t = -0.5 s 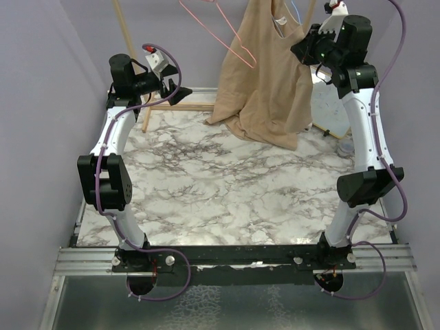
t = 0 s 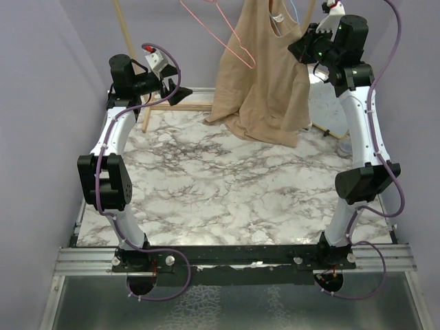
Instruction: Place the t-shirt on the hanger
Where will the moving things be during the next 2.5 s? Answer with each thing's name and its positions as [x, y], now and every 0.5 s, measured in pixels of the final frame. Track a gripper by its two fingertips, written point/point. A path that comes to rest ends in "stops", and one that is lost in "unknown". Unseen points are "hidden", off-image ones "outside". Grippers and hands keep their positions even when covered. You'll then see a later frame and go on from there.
tan t-shirt: [262, 79] [259, 79] [259, 80] [263, 84] [267, 86] [268, 86]
pink wire hanger: [221, 27] [220, 28] [219, 32] [218, 36] stops
robot's left gripper: [180, 71]/[192, 90] [181, 73]/[192, 92] [181, 73]/[192, 92] [181, 75]/[192, 93] [181, 78]/[192, 96] [176, 88]/[193, 104]
robot's right gripper: [290, 46]/[291, 46] [286, 45]/[287, 45] [281, 52]/[282, 52] [284, 68]/[292, 67] [279, 69]/[301, 64] [308, 92]/[337, 86]

